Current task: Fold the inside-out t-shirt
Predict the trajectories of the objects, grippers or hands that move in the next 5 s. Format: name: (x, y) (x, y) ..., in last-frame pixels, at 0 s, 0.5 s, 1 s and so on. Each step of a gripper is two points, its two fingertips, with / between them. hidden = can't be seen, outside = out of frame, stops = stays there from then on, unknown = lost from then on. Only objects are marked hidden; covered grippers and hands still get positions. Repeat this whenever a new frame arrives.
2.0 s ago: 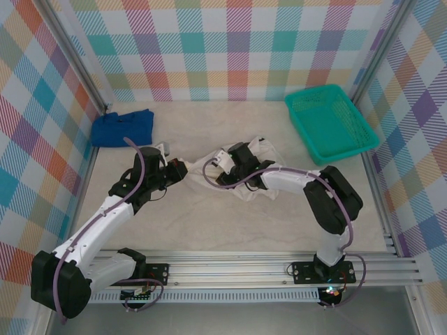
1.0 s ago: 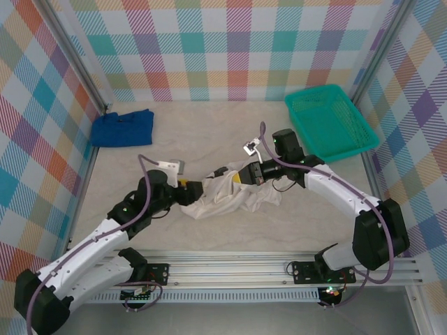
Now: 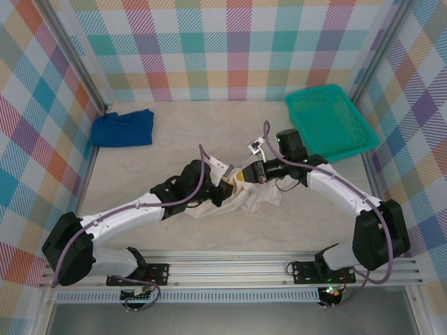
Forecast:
robot's left gripper: (233, 186)/(233, 186) (232, 176)/(232, 176) (233, 175)/(233, 175) (233, 175)/(233, 175) (231, 175)/(231, 175) (226, 174)/(233, 174) (232, 183)/(241, 185) (229, 214)/(237, 218) (240, 195)/(248, 199) (231, 182)/(231, 182) (210, 186)/(215, 187)
robot's right gripper: (238, 177)/(238, 177) (246, 166)/(252, 163) (243, 191)/(250, 185) (240, 195)/(244, 190) (243, 192)/(243, 192) (262, 171)/(262, 171) (260, 175)/(260, 175) (267, 170)/(267, 170) (266, 171)/(266, 171) (268, 177)/(268, 177) (252, 182)/(252, 182)

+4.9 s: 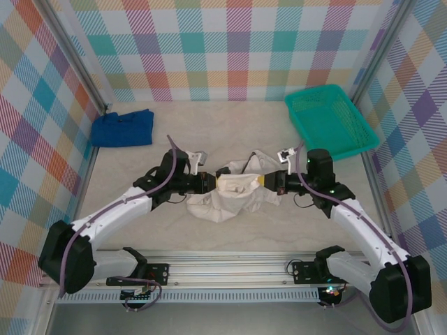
robot's left gripper: (215, 183)/(217, 183) (206, 194)/(220, 196) (232, 194)/(232, 194) (229, 205)/(229, 205) (200, 193)/(213, 197) (195, 201)/(209, 206) (209, 207)/(215, 210) (207, 203)/(214, 207) (215, 206)/(216, 206) (208, 189)/(208, 189) (198, 170)/(198, 170)
robot's right gripper: (259, 180)/(259, 180) (239, 185)/(239, 185) (248, 185)/(248, 185) (254, 185)/(254, 185) (236, 194)/(236, 194) (230, 194)/(230, 194) (231, 194)/(231, 194) (231, 194)/(231, 194) (234, 195)/(234, 195) (242, 185)/(242, 185) (248, 163)/(248, 163)

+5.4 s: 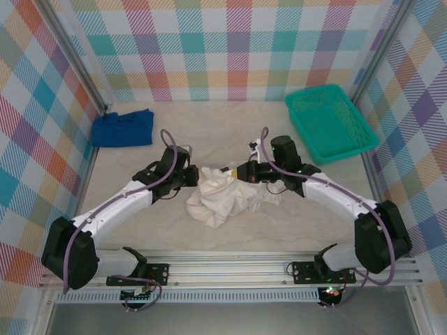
white t-shirt: (233, 192) (233, 193) (233, 193) (233, 192) (234, 190) (236, 189) (239, 189) (241, 192) (240, 197) (240, 199) (238, 183)
robot's left gripper: (192, 173)/(195, 172) (193, 185)/(204, 185) (202, 177)/(213, 176) (205, 175)/(205, 175) (209, 180)/(209, 180) (203, 178)/(203, 178) (221, 203)/(221, 203) (234, 232)/(237, 236) (210, 191)/(221, 195) (200, 175)/(214, 173) (213, 166)/(213, 166)
robot's right gripper: (233, 174)/(233, 174) (229, 172)/(229, 172) (229, 173)/(229, 173) (231, 174)/(231, 174) (247, 160)/(247, 160) (254, 162)/(254, 162) (260, 187)/(260, 187) (280, 215)/(280, 215) (276, 201)/(286, 203) (245, 169)/(259, 168) (260, 147)/(260, 147)

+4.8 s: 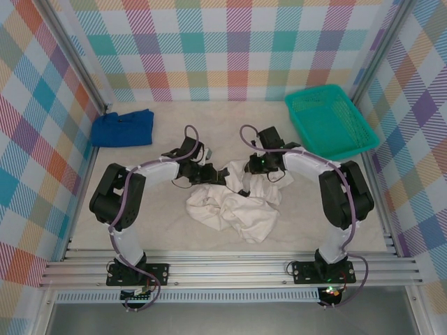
white t-shirt: (240, 200) (234, 157) (235, 173) (236, 179) (237, 179) (238, 179) (240, 181) (242, 182) (239, 183) stops
robot's left gripper: (214, 179)/(216, 179) (199, 130)/(199, 130) (214, 195)/(224, 200) (170, 184)/(184, 178) (188, 182)/(188, 182) (192, 172)/(192, 172) (199, 180)/(213, 184) (227, 175)/(238, 186) (235, 175)/(235, 176) (233, 177)/(233, 177) (226, 175)/(227, 175)
robot's right gripper: (252, 168)/(254, 168) (274, 118)/(274, 118) (280, 186)/(291, 186) (209, 180)/(222, 173) (216, 173)/(216, 173) (261, 178)/(262, 178) (251, 182)/(251, 182) (251, 176)/(251, 176) (263, 173)/(266, 173) (242, 190)/(255, 181) (240, 182)/(240, 182)

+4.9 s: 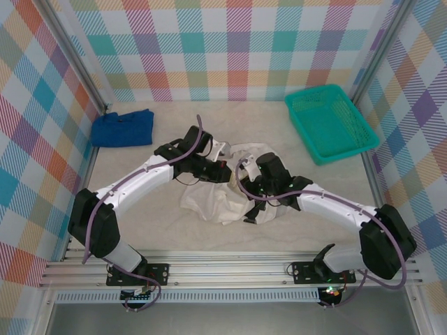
robot's left gripper: (230, 178)/(231, 178) (205, 172)/(216, 174) (220, 181)/(229, 187) (233, 180)/(234, 180) (237, 167)/(237, 167) (238, 170)/(238, 170) (238, 171)/(238, 171) (219, 179)/(227, 181) (231, 179)/(238, 181) (234, 177)/(242, 179) (238, 174)/(238, 174)
robot's right gripper: (239, 182)/(241, 181) (240, 179)/(240, 179) (239, 179)/(239, 179) (239, 179)/(239, 179) (249, 176)/(259, 172) (235, 189)/(241, 182) (234, 176)/(234, 176) (250, 164)/(250, 164) (248, 166)/(248, 166) (247, 166)/(247, 166) (259, 159)/(259, 159)

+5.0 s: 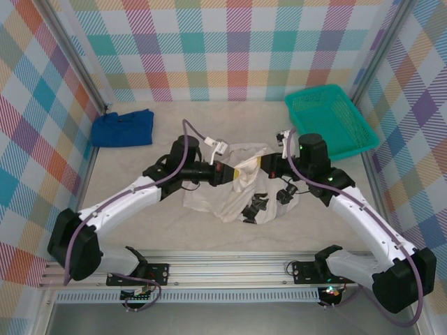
robot's left gripper: (238, 174)/(238, 174) (236, 184)/(236, 184) (206, 175)/(214, 177) (221, 186)/(230, 189) (231, 179)/(231, 179) (230, 182)/(230, 182) (230, 193)/(230, 193) (218, 185)/(226, 190) (231, 184)/(232, 185) stops
robot's right gripper: (259, 160)/(259, 160) (253, 165)/(253, 165) (240, 174)/(240, 174) (234, 172)/(234, 172) (238, 171)/(238, 171) (251, 167)/(251, 167) (249, 163)/(249, 163) (241, 173)/(241, 173) (240, 174)/(240, 174) (246, 179)/(251, 177) (243, 176)/(247, 174)

